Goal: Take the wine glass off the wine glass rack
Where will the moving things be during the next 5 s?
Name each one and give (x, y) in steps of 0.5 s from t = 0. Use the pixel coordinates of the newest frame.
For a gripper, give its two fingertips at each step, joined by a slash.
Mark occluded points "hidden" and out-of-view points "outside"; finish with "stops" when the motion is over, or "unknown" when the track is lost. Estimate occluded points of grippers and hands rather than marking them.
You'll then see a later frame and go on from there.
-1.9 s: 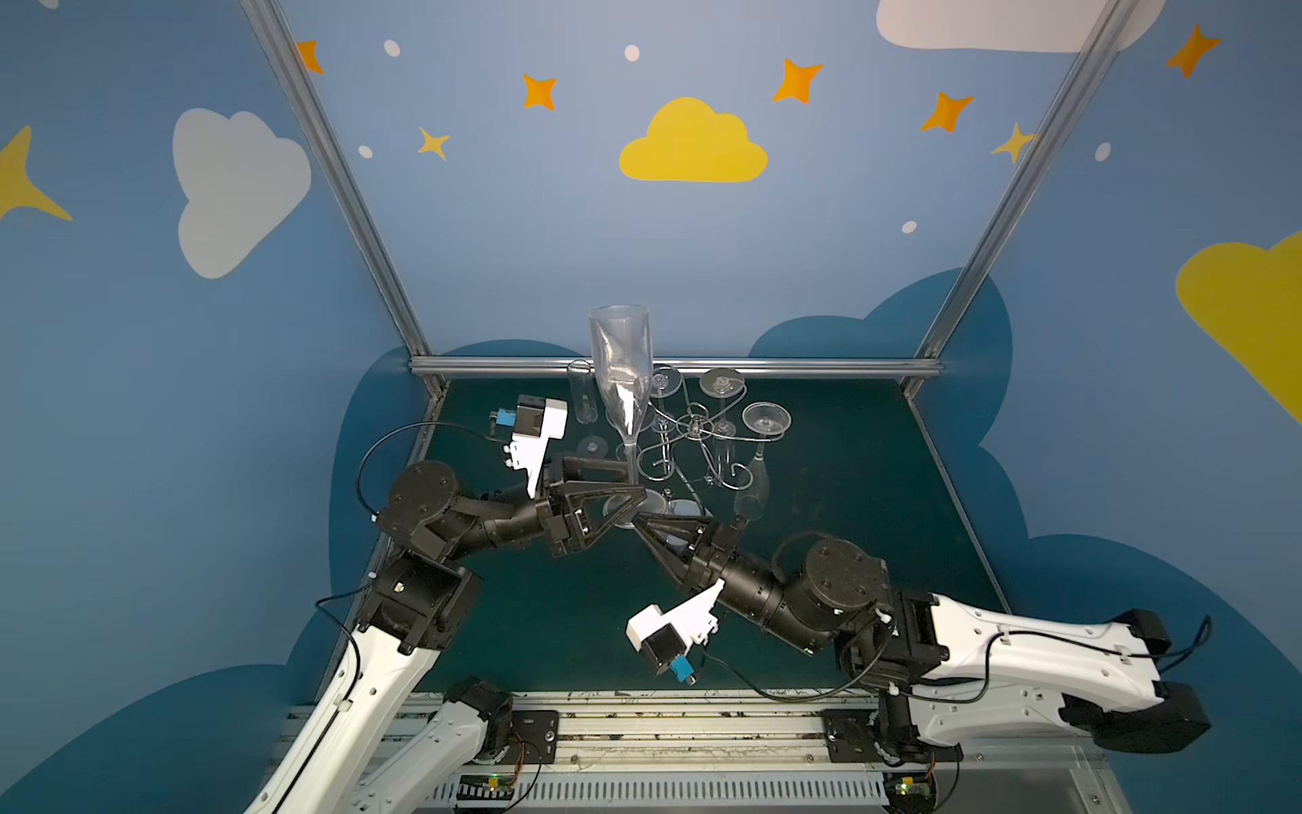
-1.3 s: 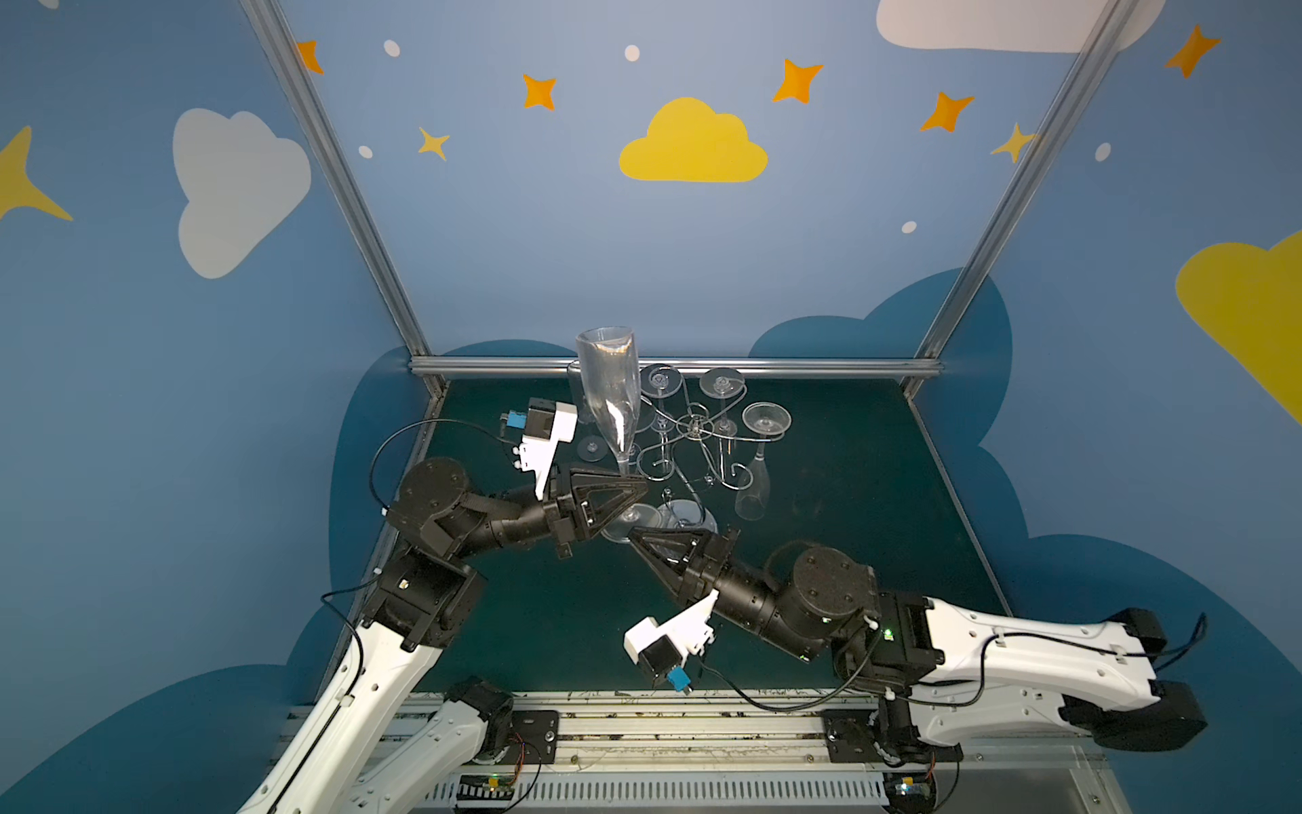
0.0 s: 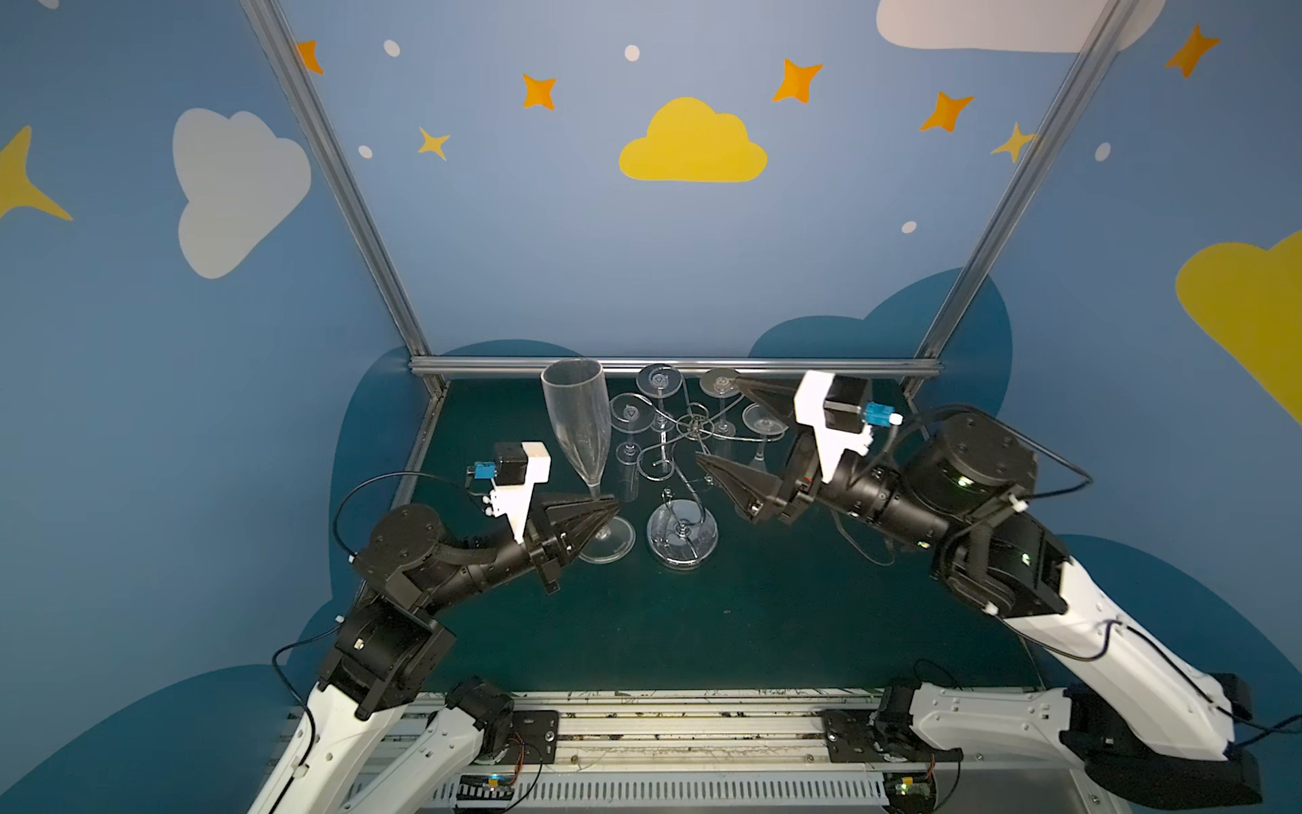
clear wine glass: (586, 454) (618, 466) (647, 471) (673, 478) (687, 475) (728, 485) (775, 493) (865, 494) (867, 495) (844, 479) (818, 454)
left gripper: (616, 499)/(618, 507) (637, 509)/(637, 517) (656, 512)/(656, 520) (674, 518)/(674, 524) (676, 511)/(680, 522) (646, 499)/(665, 529) (618, 487)/(651, 534) (603, 481)/(634, 528) (583, 478)/(621, 521) (574, 471)/(617, 510) (561, 453)/(608, 480)
right gripper: (696, 458)/(732, 381) (666, 459)/(696, 404) (656, 466)/(680, 414) (650, 452)/(686, 419) (660, 445)/(693, 429) (700, 457)/(737, 440) (746, 468)/(787, 451) (834, 470)/(875, 459) (836, 468)/(879, 464) (825, 447)/(862, 445) (806, 434)/(836, 429)

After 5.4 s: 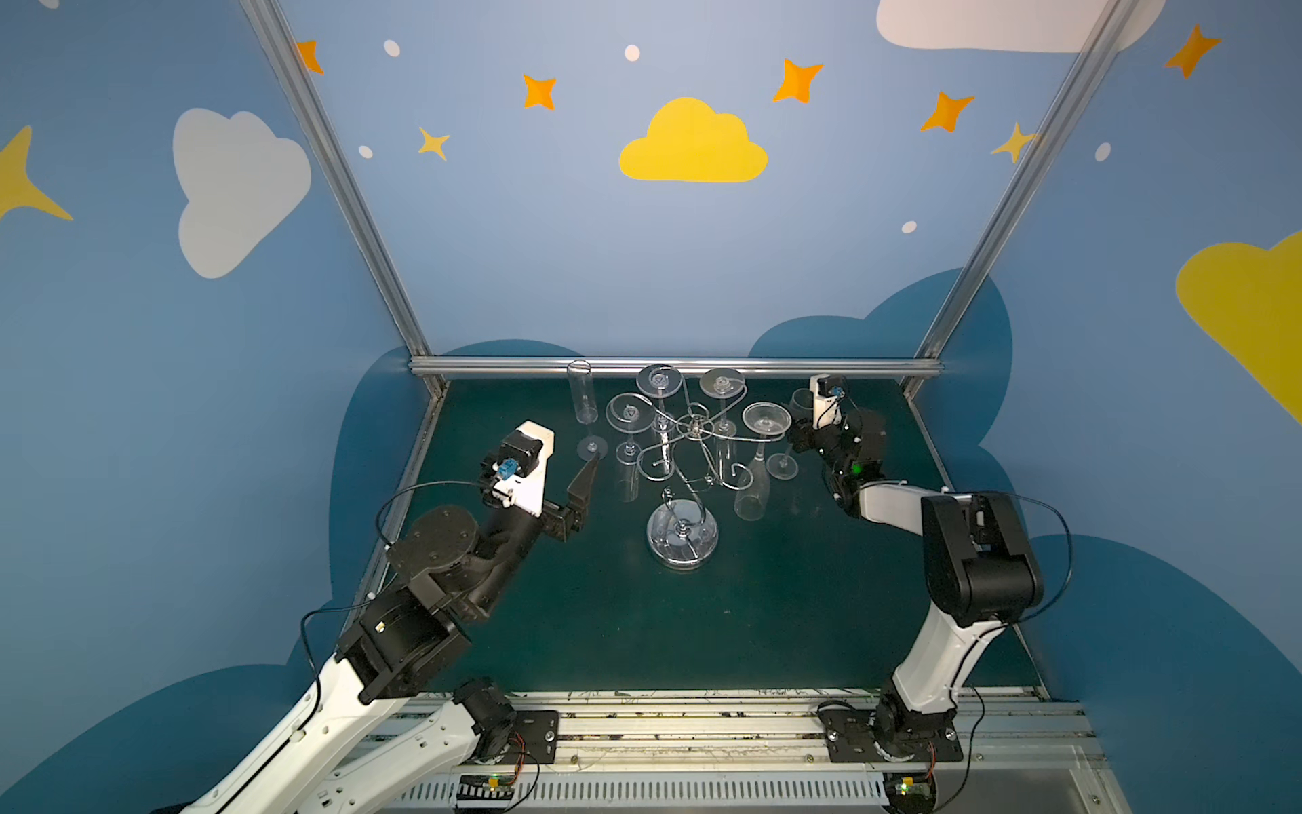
left gripper: (549, 438)/(600, 454) (549, 433)/(598, 450) (551, 433)/(600, 452) (545, 435)/(594, 452) (554, 432)/(603, 443) (594, 422)/(612, 432) (616, 414)/(621, 425) stops
right gripper: (789, 423)/(814, 415) (785, 423)/(812, 413) (783, 425)/(812, 413) (791, 422)/(823, 409) (808, 406)/(851, 399) (831, 429)/(884, 425) (838, 457)/(888, 459) (838, 466)/(887, 470) stops

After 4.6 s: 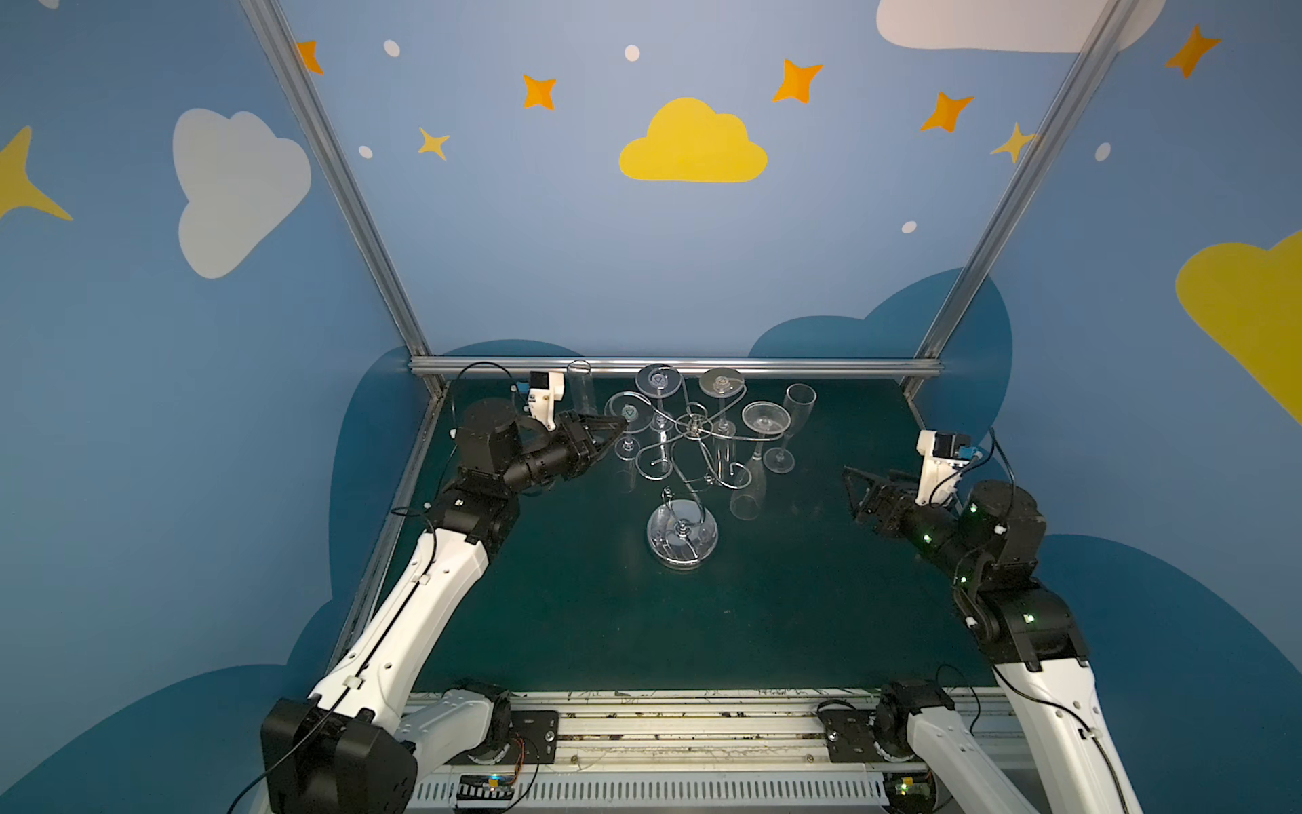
clear straight-sided flute glass: (629, 444) (621, 438) (613, 429) (609, 417) (613, 409) (616, 416) (615, 428) (596, 436) (564, 442) (554, 411) (609, 385)
left gripper: (627, 419)/(627, 425) (622, 417)/(622, 423) (619, 408)/(620, 414) (621, 396)/(621, 402) (627, 389)/(627, 395) (633, 399)/(633, 405) (630, 418)/(630, 424) (615, 433)/(615, 440) (586, 454)/(587, 460) (588, 457)/(591, 464) (631, 466)/(635, 472)
right gripper: (842, 468)/(891, 472) (844, 468)/(893, 474) (844, 469)/(893, 474) (842, 470)/(893, 474) (844, 472)/(893, 476) (845, 473)/(894, 477) (846, 474)/(895, 478) (846, 468)/(888, 470) (846, 451)/(868, 450) (801, 439)/(809, 429) (752, 436)/(759, 422)

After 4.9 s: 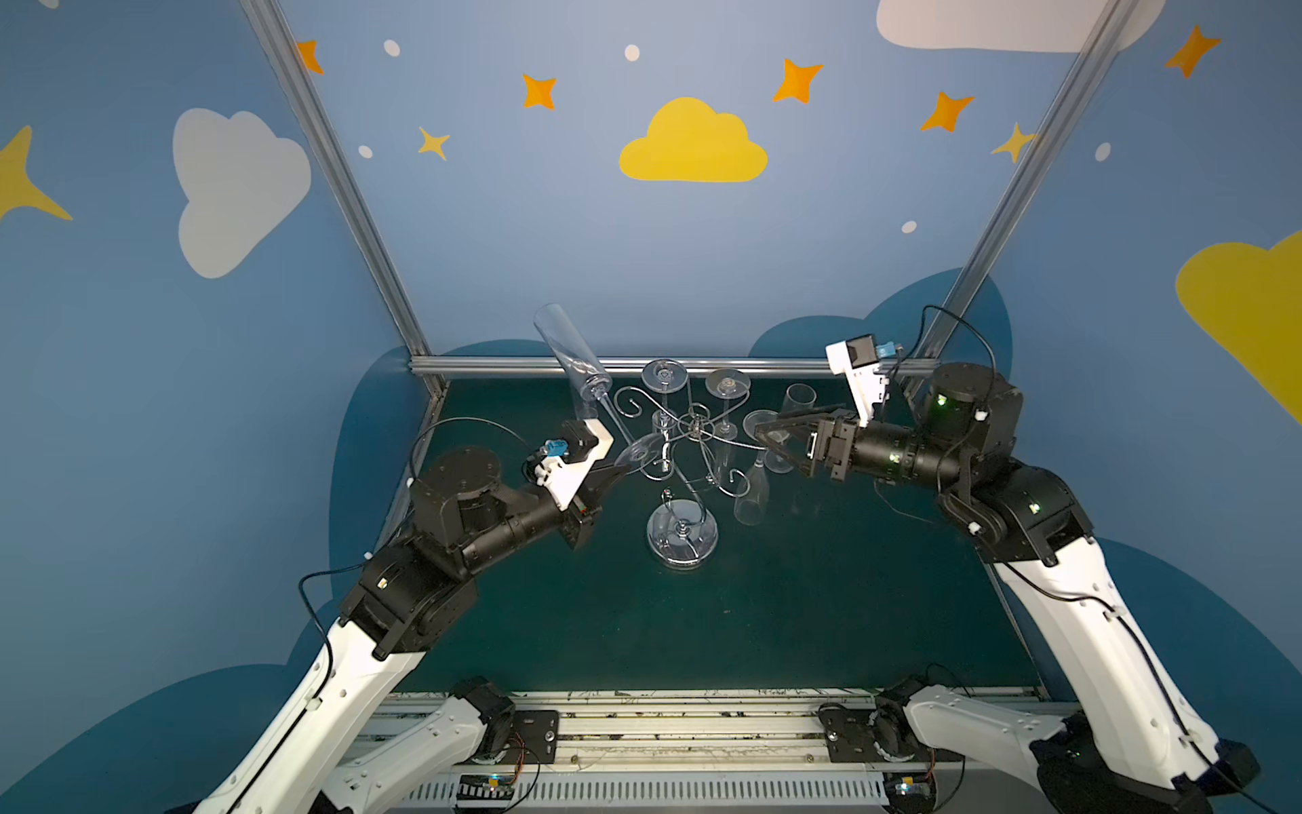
clear straight-sided flute glass: (598, 389) (652, 373) (695, 374) (710, 380) (712, 381) (726, 376) (722, 411) (692, 436) (676, 447) (661, 465) (608, 489)
left gripper: (622, 464)/(627, 470) (665, 474)/(669, 480) (695, 482)/(698, 489) (704, 484)/(706, 492) (700, 478)/(706, 503) (677, 442)/(698, 499) (645, 372)/(694, 427) (678, 401)/(705, 424) (695, 409)/(709, 418) (681, 419)/(692, 429) (618, 450)/(636, 456)
right gripper: (757, 435)/(765, 421) (731, 437)/(737, 424) (713, 445)/(718, 433) (703, 450)/(707, 441) (702, 450)/(706, 444) (716, 450)/(720, 444) (714, 482)/(718, 476) (692, 503)/(695, 495) (680, 513)/(682, 505) (680, 521)/(700, 481) (734, 518)/(771, 459)

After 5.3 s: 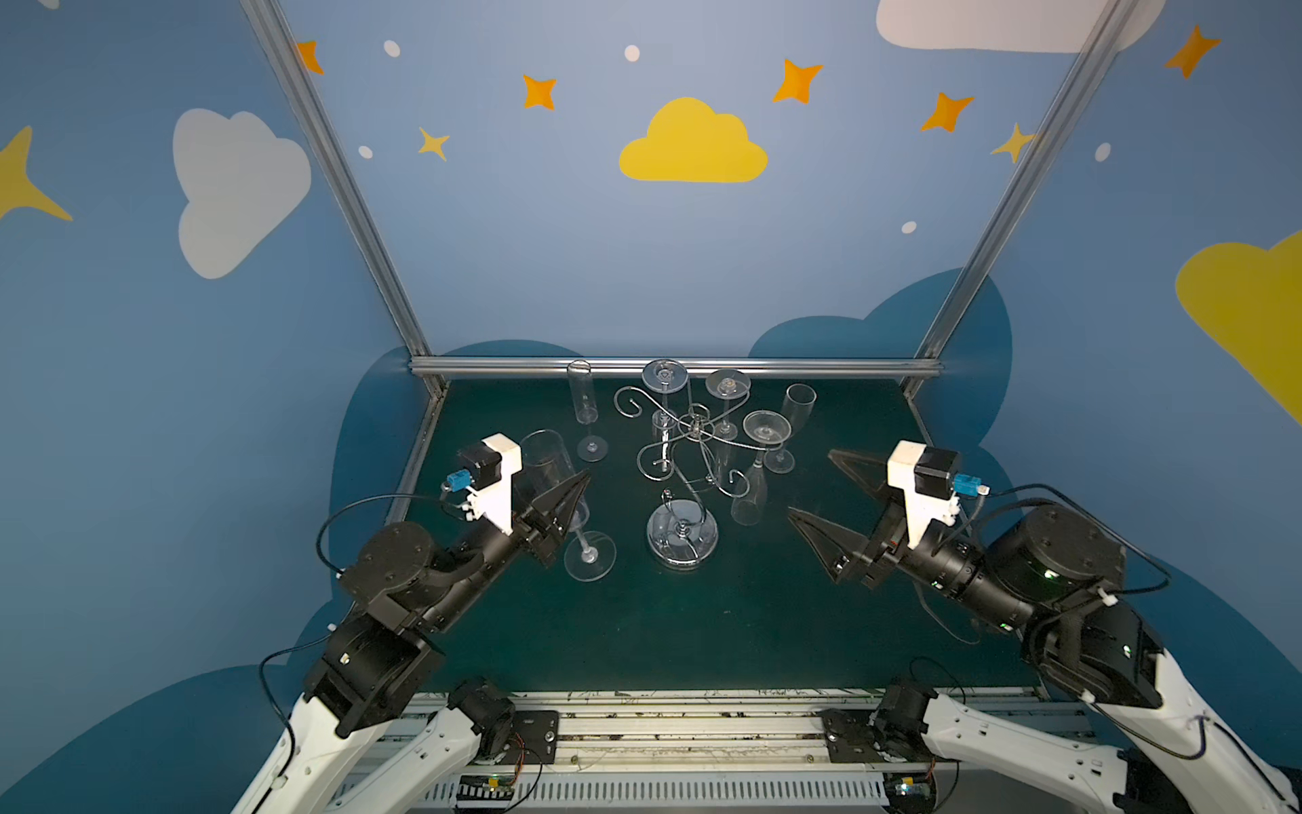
clear straight-sided flute glass: (564, 503) (552, 486) (564, 462) (579, 450) stops
left gripper: (568, 472)/(590, 474) (543, 463)/(572, 464) (551, 445)/(581, 447) (566, 434)/(595, 436) (574, 428)/(603, 430) (572, 430)/(605, 432) (566, 431)/(609, 433) (555, 425)/(608, 428) (532, 421)/(594, 424) (509, 430)/(576, 435) (497, 446)/(566, 454)
right gripper: (787, 511)/(828, 454) (806, 514)/(854, 464) (808, 514)/(861, 472) (807, 504)/(867, 468) (806, 491)/(874, 460) (810, 486)/(878, 458) (813, 486)/(882, 458) (815, 487)/(883, 460) (810, 485)/(874, 456) (794, 465)/(856, 440) (784, 442)/(830, 424)

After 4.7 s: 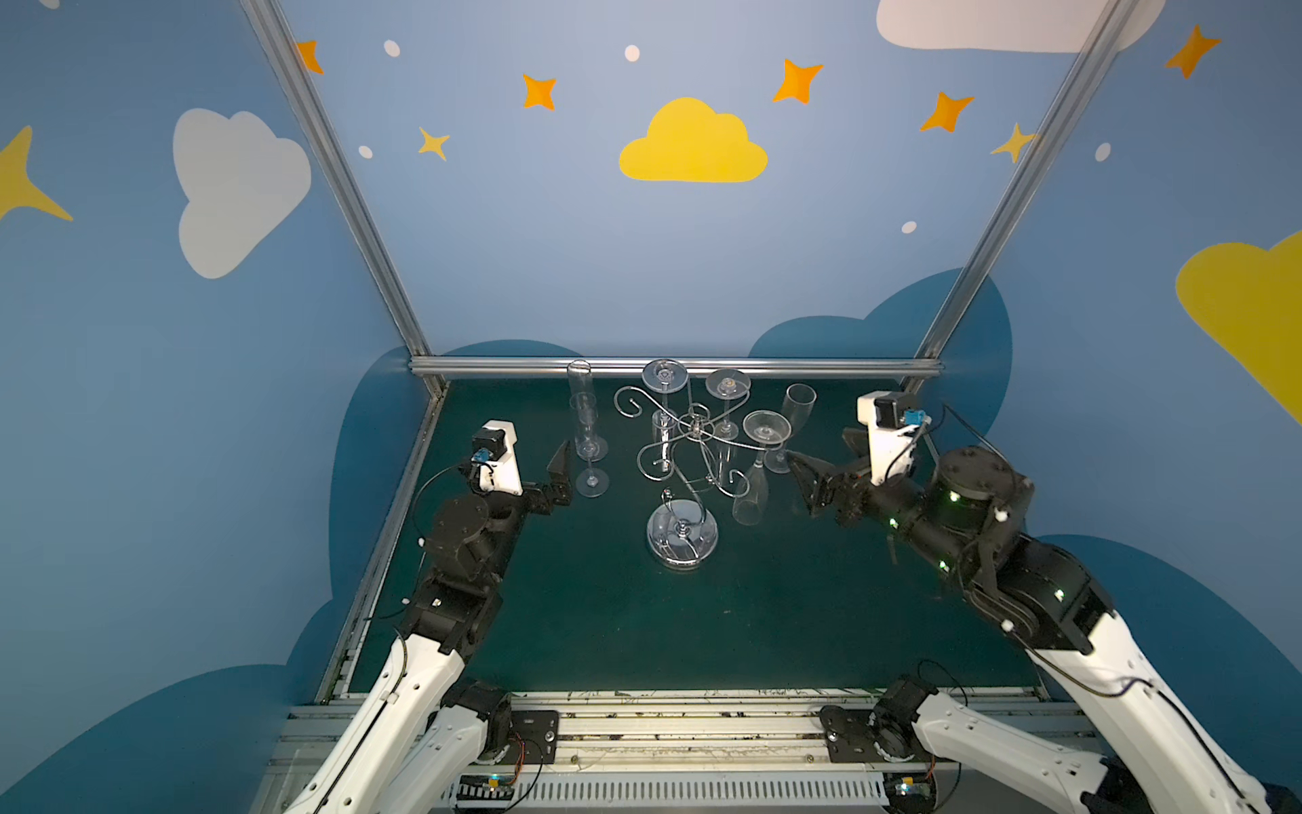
left gripper: (500, 435)/(568, 442) (494, 454)/(566, 462) (488, 472)/(564, 482) (488, 475)/(565, 485) (487, 477)/(564, 488) (485, 479)/(562, 488) (484, 480)/(562, 488) (483, 482)/(560, 490) (482, 482)/(559, 490) stops
right gripper: (783, 454)/(844, 431) (784, 434)/(820, 419) (785, 415)/(795, 407) (775, 418)/(781, 411) (771, 419)/(774, 413) (771, 414)/(773, 408) (776, 406)/(778, 400) (780, 407)/(782, 400) (783, 414)/(785, 407) (777, 410)/(779, 404) (769, 403)/(771, 397)

